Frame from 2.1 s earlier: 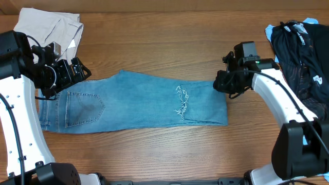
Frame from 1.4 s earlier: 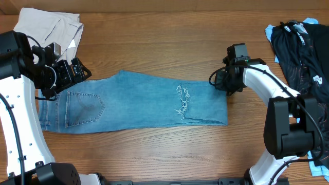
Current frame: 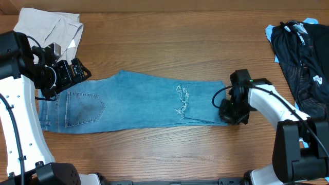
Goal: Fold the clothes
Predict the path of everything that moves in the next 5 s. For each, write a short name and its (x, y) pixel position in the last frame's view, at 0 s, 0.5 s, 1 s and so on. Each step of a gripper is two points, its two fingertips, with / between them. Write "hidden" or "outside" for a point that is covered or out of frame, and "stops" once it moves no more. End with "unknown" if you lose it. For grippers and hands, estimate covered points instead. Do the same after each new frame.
blue jeans: (129, 103) (129, 103) (129, 103) (129, 103) (131, 103) (133, 102) stops
robot's right gripper: (222, 120)/(226, 122) (231, 91)/(246, 97) (223, 99)/(235, 104) (218, 105)/(225, 109) (222, 107)/(222, 107) (239, 98)/(240, 98) (221, 98)/(221, 98) (207, 95)/(207, 95) (196, 98)/(196, 98) (178, 102)/(182, 102) (174, 97)/(181, 96)

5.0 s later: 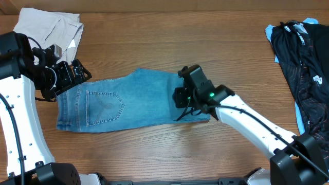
robot's right gripper: (174, 97)/(181, 96) (176, 102)/(176, 102) (171, 103)/(171, 103) (175, 78)/(176, 79) (168, 89)/(169, 89) (175, 79)/(178, 80) (178, 108)/(181, 109) (180, 115)/(182, 116) (170, 102)/(172, 102) (168, 115)/(171, 117) (181, 86)/(196, 92)

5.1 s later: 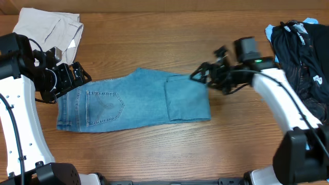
blue jeans: (134, 101) (134, 101) (134, 101) (134, 101) (135, 100) (140, 98) (144, 96) (142, 97) (140, 97) stops
robot's right gripper: (192, 79)/(208, 84) (210, 88)/(224, 92) (202, 97)/(213, 101) (197, 103)/(199, 104) (212, 99)/(213, 99) (210, 91)/(211, 91) (189, 95)/(190, 95) (169, 103)/(171, 102) (154, 100)/(159, 99) (145, 101)/(154, 99) (152, 85)/(152, 85)

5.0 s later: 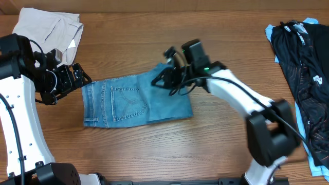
blue jeans: (140, 97) (142, 96) (145, 94) stops
robot's left gripper: (68, 94)/(91, 81) (68, 94)/(91, 81) (68, 95)/(92, 82) (68, 94)/(91, 80) (68, 95)/(92, 82) (68, 94)/(91, 81) (68, 94)/(91, 81) (75, 93)/(87, 86) (84, 99)/(93, 94) (81, 105)/(101, 94) (89, 109)/(107, 99)
robot's right gripper: (152, 85)/(152, 85) (142, 96)/(142, 96) (155, 76)/(157, 77) (150, 101)/(153, 101) (149, 118)/(150, 118) (147, 78)/(151, 78) (145, 85)/(149, 85) (153, 79)/(162, 81) (194, 57)/(216, 59) (207, 68)/(230, 70) (207, 70)/(231, 72)

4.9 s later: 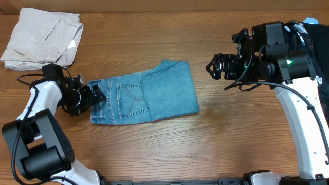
blue jeans: (146, 94) (146, 94) (142, 94) (118, 92) (129, 89) (145, 91) (156, 94) (166, 98) (173, 102) stops
robot's left gripper: (88, 109)/(106, 99) (98, 106)/(109, 99) (102, 107)/(102, 106) (71, 90)/(72, 90) (105, 74)/(105, 74) (142, 74)/(144, 74) (153, 78)/(155, 78) (160, 81)/(161, 81) (167, 84)/(168, 84) (176, 90)/(177, 90) (179, 101)/(187, 102)
robot's right gripper: (207, 70)/(231, 72) (207, 70)/(231, 72) (207, 70)/(231, 72) (207, 70)/(231, 72) (201, 76)/(223, 79) (194, 86)/(213, 90) (197, 95)/(209, 98) (193, 106)/(195, 107) (186, 115)/(189, 116) (186, 115)/(188, 117) (192, 112)/(194, 114)

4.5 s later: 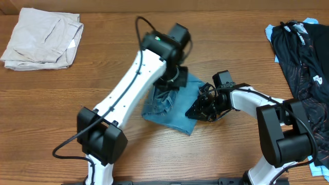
blue jeans: (174, 102) (174, 102) (173, 102) (173, 102) (173, 102) (173, 102) (173, 102) (181, 99) (186, 98) stops
robot's left gripper: (176, 90)/(177, 90) (179, 101)/(187, 102) (182, 102)/(188, 103) (153, 68)/(171, 68) (108, 65)/(134, 57) (105, 73)/(131, 66) stops
robot's right gripper: (186, 115)/(188, 117) (192, 112)/(194, 114) (198, 99)/(201, 102) (216, 74)/(223, 79) (185, 80)/(197, 81) (178, 91)/(191, 94) (178, 86)/(186, 88) (201, 87)/(201, 87) (214, 96)/(226, 98) (192, 81)/(198, 81) (179, 84)/(182, 85)

